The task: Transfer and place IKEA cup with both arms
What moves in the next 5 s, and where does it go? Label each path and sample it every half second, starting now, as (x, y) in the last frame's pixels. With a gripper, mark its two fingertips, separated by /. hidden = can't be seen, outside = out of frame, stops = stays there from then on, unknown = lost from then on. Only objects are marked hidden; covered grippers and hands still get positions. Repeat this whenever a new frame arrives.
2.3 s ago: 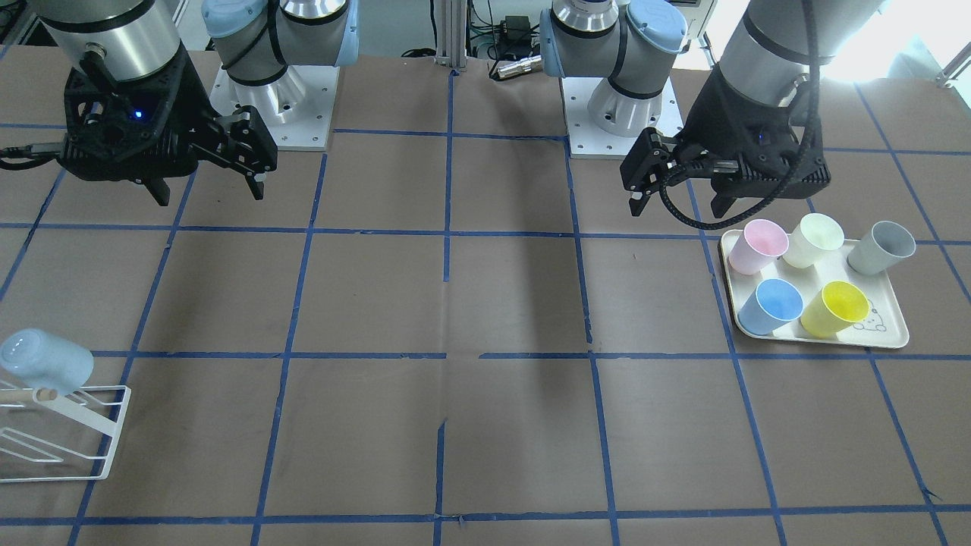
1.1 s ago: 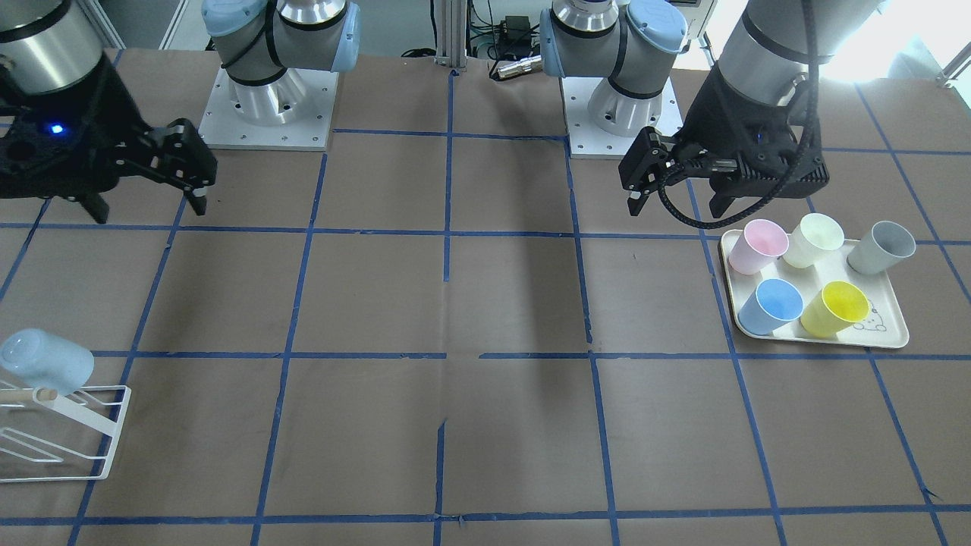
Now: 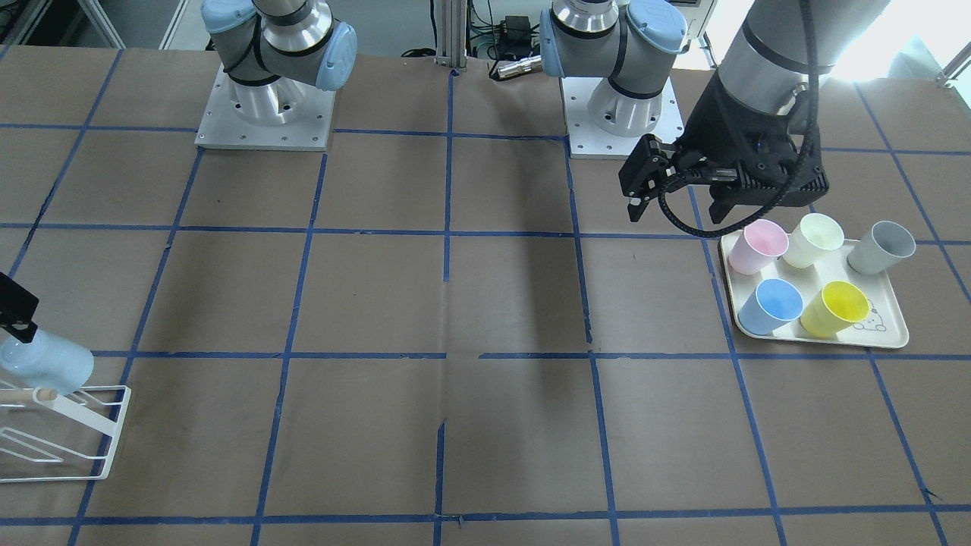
light blue cup: (47, 359) (47, 359) (47, 361) (47, 362) (47, 363) (47, 364) (45, 362) (30, 346) (18, 329) (89, 297) (161, 265)
robot's left gripper: (708, 218)/(634, 216) (708, 217)/(634, 216) (705, 217)/(632, 216) (706, 216)/(632, 215) (707, 218)/(633, 216) (704, 216)/(630, 214) (704, 216)/(630, 215) (703, 216)/(630, 215) (701, 215)/(627, 214) (688, 211)/(617, 206) (636, 202)/(582, 190)
robot's right gripper: (29, 331)/outside (29, 333)/outside (49, 337)/outside (61, 342)/outside (68, 346)/outside (68, 349)/(5, 352) (58, 354)/(9, 357) (38, 349)/outside (23, 306)/outside (76, 260)/(27, 267) (152, 237)/(120, 254)

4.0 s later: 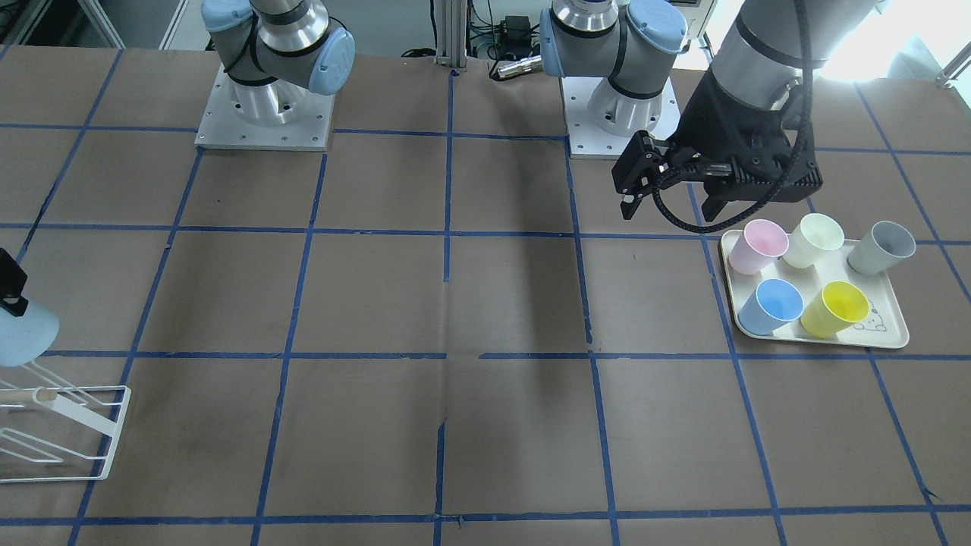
light blue cup: (15, 331) (86, 299) (158, 266) (229, 234) (291, 202) (352, 170) (384, 151) (387, 145) (390, 138) stops
robot's left gripper: (701, 215)/(628, 214) (689, 212)/(618, 207) (639, 202)/(584, 190) (547, 196)/(516, 173) (474, 178)/(466, 151) (431, 170)/(432, 144) (438, 192)/(443, 171) (434, 184)/(438, 161) (417, 178)/(417, 152) (409, 170)/(409, 145) (399, 158)/(399, 151)
robot's right gripper: (22, 308)/outside (73, 261)/(24, 267) (149, 238)/(116, 255) (224, 201)/(205, 234) (297, 162)/(283, 206) (362, 135)/(346, 183) (380, 104)/(363, 153) (382, 102)/(365, 151) (382, 101)/(365, 150) (383, 104)/(366, 152) (384, 111)/(367, 157)

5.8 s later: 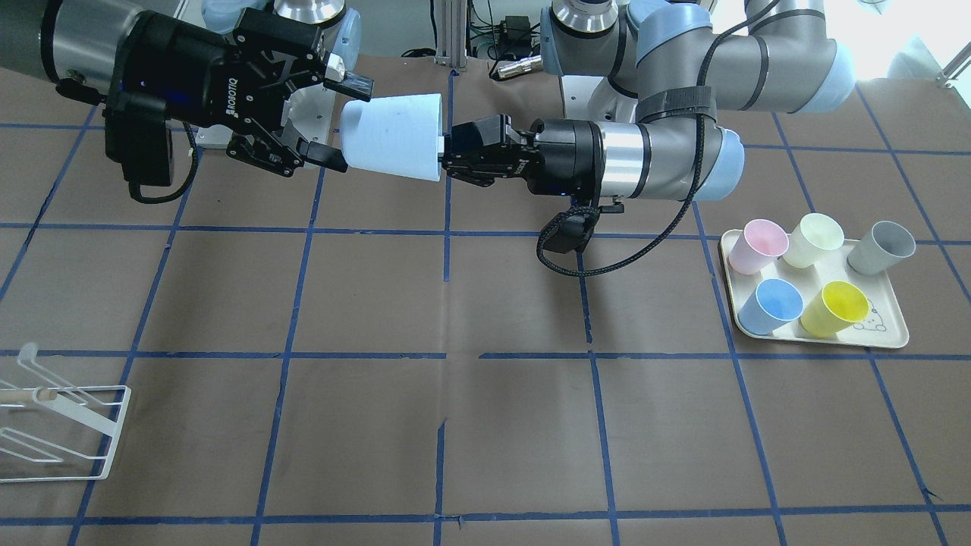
light blue cup: (393, 136) (440, 174) (539, 223) (644, 274) (755, 272) (865, 270) (916, 281) (910, 302) (907, 301) stops
robot's left gripper: (401, 151)/(401, 150) (444, 183)/(443, 182) (547, 246)/(547, 245) (660, 276)/(658, 276) (798, 266)/(796, 266) (912, 259)/(910, 258) (948, 297)/(946, 296) (931, 310)/(929, 309) (922, 310)/(920, 310) (921, 306)/(919, 306) (936, 306)/(914, 299)
robot's right gripper: (373, 99)/(351, 162) (338, 129)/(312, 182) (317, 163)/(271, 195) (296, 197)/(235, 212) (283, 203)/(211, 206) (243, 207)/(164, 203) (244, 210)/(164, 203) (277, 202)/(200, 201) stops

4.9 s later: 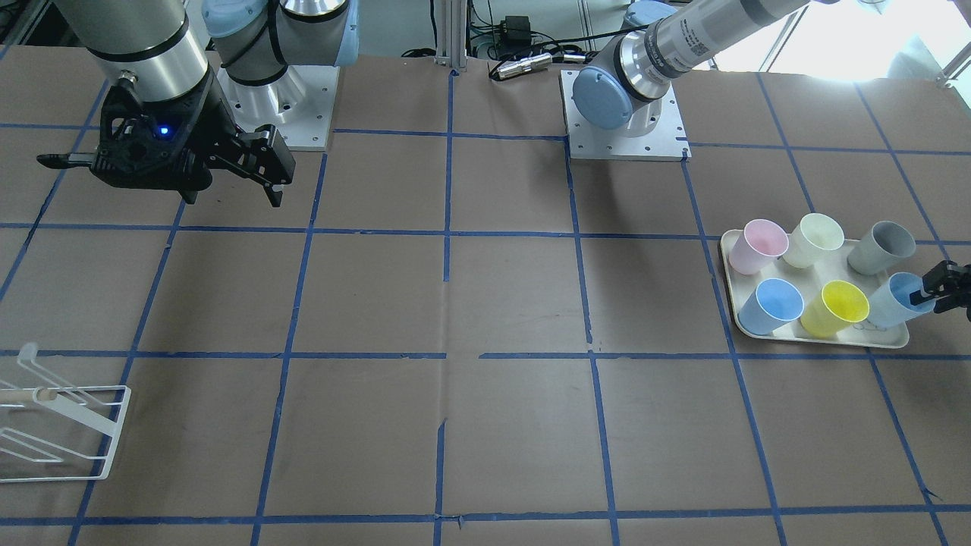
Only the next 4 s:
robot's left gripper: (931, 306)/(914, 300) outside/(933, 290) (946, 297)/(885, 283) (827, 257)/(759, 252) (694, 231)/(623, 231) (682, 225)/(610, 224) (708, 227)/(635, 225) stops

